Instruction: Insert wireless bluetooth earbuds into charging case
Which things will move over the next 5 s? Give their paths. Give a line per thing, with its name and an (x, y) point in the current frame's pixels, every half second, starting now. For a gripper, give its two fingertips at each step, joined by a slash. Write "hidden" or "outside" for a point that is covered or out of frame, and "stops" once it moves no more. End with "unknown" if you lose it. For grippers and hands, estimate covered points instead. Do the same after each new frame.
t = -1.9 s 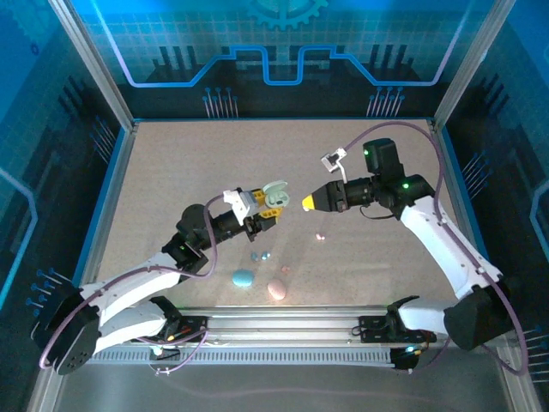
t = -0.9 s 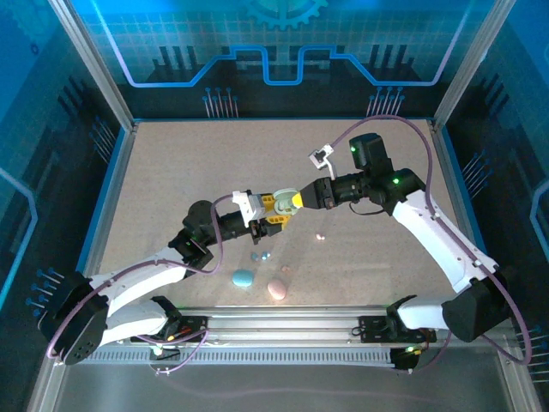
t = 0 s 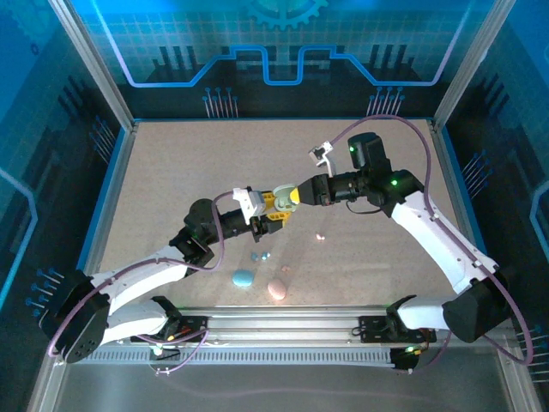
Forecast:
robot's right gripper: (291, 196)/(294, 196) (291, 194)/(294, 195) (290, 196)/(294, 196) (290, 196)/(296, 196) (292, 197)/(298, 196) (293, 195)/(299, 195) (292, 192)/(300, 192) (300, 193)/(308, 191) (301, 198)/(304, 198) stops

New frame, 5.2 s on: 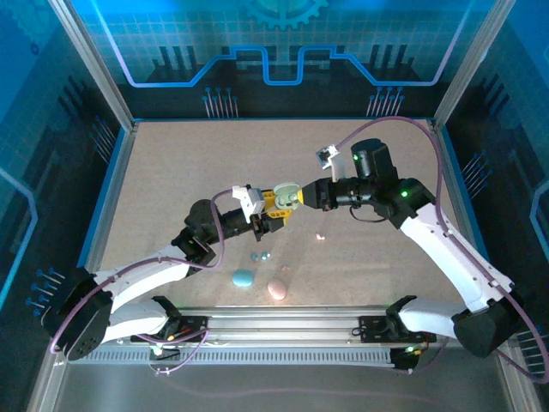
mint green charging case: (287, 196) (287, 197) (287, 197) (287, 196) (287, 197) (287, 198) (287, 201) (287, 203) (292, 199) (296, 196) (299, 193)
robot's left gripper: (286, 195)/(291, 206) (286, 195)/(291, 206) (286, 196)/(291, 207) (285, 195)/(291, 206) (285, 194)/(291, 206) (286, 196)/(291, 207) (286, 196)/(291, 208) (287, 197)/(292, 208) (287, 195)/(292, 207) (283, 194)/(293, 215) (260, 179)/(279, 195)
robot's right gripper: (298, 195)/(302, 194) (296, 192)/(300, 192) (296, 195)/(300, 194) (299, 194)/(303, 193) (301, 191)/(308, 190) (289, 169)/(301, 169) (289, 187)/(300, 187) (291, 201)/(297, 204) (290, 199)/(292, 201) (300, 188)/(302, 190) (302, 191)/(306, 194)

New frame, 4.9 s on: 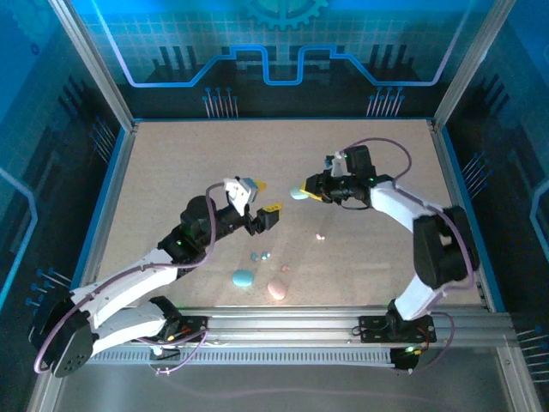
pink charging case: (277, 290) (277, 290) (277, 290) (277, 290) (277, 290) (277, 290) (277, 290) hidden (350, 251) (348, 252) (343, 252)
robot's left gripper: (264, 183)/(281, 201) (242, 180)/(269, 192) (231, 176)/(259, 185) (231, 177)/(259, 186) (213, 176)/(243, 178) (194, 183)/(225, 181) (188, 183)/(220, 179) (189, 183)/(221, 179) (209, 183)/(238, 184) (213, 183)/(242, 185) (215, 184)/(244, 185)
robot's right gripper: (303, 188)/(307, 192) (297, 188)/(301, 191) (297, 190)/(305, 195) (304, 186)/(317, 191) (290, 244)/(303, 241) (267, 290)/(281, 279) (269, 292)/(283, 282) (273, 279)/(283, 272) (343, 244)/(354, 247) (343, 247)/(354, 252) (332, 253)/(348, 259)

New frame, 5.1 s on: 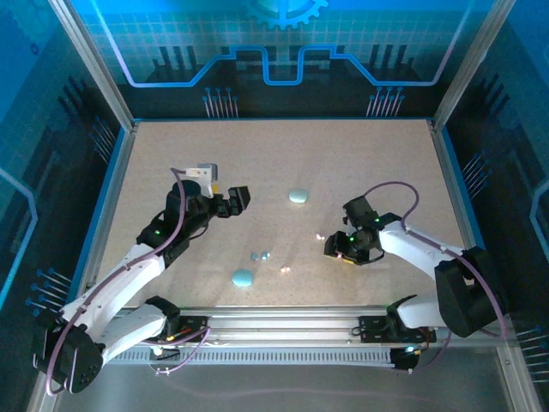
pink charging case: (342, 251) (339, 249) (338, 253) (334, 257) (332, 260) (325, 243) (309, 206) (297, 186) (298, 181) (301, 176) (303, 173)
robot's left gripper: (215, 184)/(244, 186) (216, 184)/(244, 185) (218, 184)/(246, 186) (219, 184)/(247, 186) (219, 184)/(247, 186) (225, 182)/(251, 185) (264, 159)/(281, 167) (290, 174)/(301, 182) (295, 174)/(300, 176) (301, 166)/(304, 167) (301, 165)/(304, 165)
robot's right gripper: (328, 253)/(344, 259) (328, 234)/(343, 237) (327, 238)/(342, 242) (322, 255)/(339, 255) (324, 261)/(340, 258) (320, 256)/(331, 252) (303, 208)/(312, 199) (289, 193)/(297, 181) (290, 189)/(301, 174) (302, 184)/(315, 163) (301, 180)/(308, 168)

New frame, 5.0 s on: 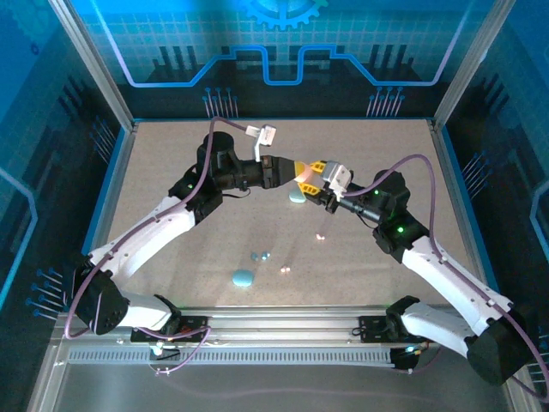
pink charging case: (303, 173) (301, 173) (293, 189) (293, 190) stops
robot's left gripper: (301, 165)/(304, 165) (290, 168)/(299, 180) (290, 178)/(295, 200) (293, 185)/(295, 201) stops
robot's right gripper: (301, 181)/(308, 168) (301, 179)/(306, 168) (297, 198)/(298, 187) stops

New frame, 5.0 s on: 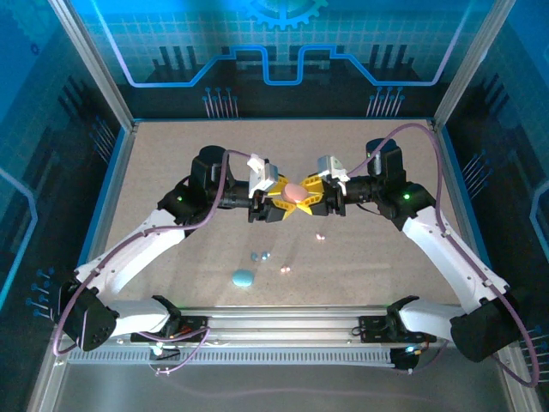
robot's right gripper: (299, 201)/(299, 190) (299, 201)/(299, 191) (299, 202)/(299, 191) (299, 204)/(299, 193) (300, 202)/(300, 187) (302, 190)/(304, 175) (302, 184)/(303, 178) (300, 182)/(301, 178) (299, 183)/(301, 178) (309, 175)/(316, 162) (344, 167)/(353, 169)

